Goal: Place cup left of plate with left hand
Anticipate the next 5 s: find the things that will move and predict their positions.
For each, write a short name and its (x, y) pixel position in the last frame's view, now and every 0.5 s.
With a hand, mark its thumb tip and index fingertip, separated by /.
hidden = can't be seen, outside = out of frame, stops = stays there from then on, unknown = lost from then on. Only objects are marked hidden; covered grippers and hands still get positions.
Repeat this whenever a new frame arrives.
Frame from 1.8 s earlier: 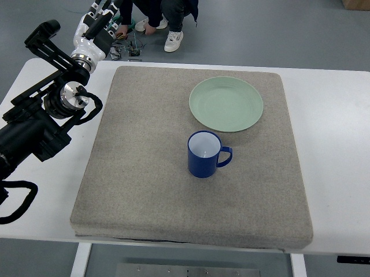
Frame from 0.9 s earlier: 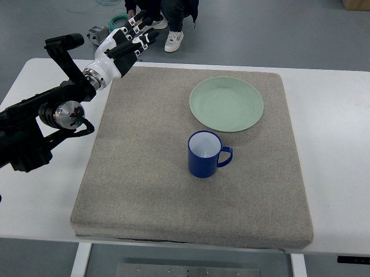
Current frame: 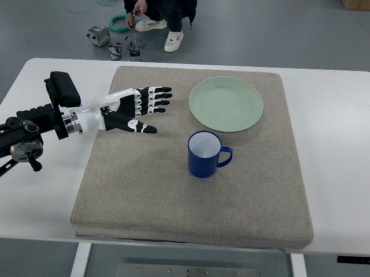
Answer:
blue mug with white interior: (207, 154) (207, 154) (207, 154) (207, 154) (208, 155) (208, 155) (208, 155) (210, 156) (211, 152) (204, 132) (180, 91)
black and white five-fingered robot hand: (157, 131)/(171, 89) (166, 157)/(184, 116) (179, 168)/(199, 126) (186, 170)/(206, 128) (198, 172)/(218, 131) (203, 171)/(221, 130) (209, 171)/(226, 131) (213, 171)/(229, 134) (216, 166)/(225, 134) (212, 143)/(212, 114) (192, 99)/(180, 72)

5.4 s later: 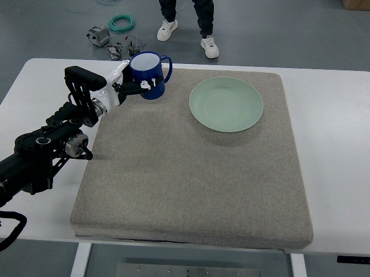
blue mug with white interior: (150, 75) (127, 77) (127, 82) (127, 84) (128, 88) (127, 90) (132, 92) stops
black and white five-fingered robot hand: (162, 78)/(145, 58) (140, 78)/(120, 60) (140, 83)/(120, 65) (140, 86)/(121, 67) (141, 89)/(123, 70) (143, 91)/(128, 67) (149, 92)/(134, 63) (142, 88)/(125, 56) (131, 72)/(114, 38) (135, 37)/(114, 7) (128, 10)/(108, 0)

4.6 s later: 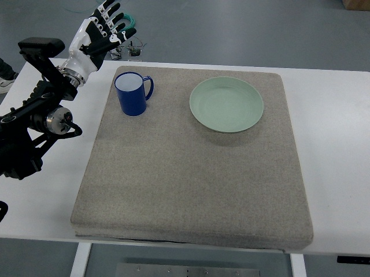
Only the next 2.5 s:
black and white five-fingered robot hand: (136, 30)/(114, 0) (126, 6)/(106, 0) (116, 2)/(101, 1) (103, 0)/(91, 1) (86, 0)/(78, 0) (77, 0)/(71, 0)

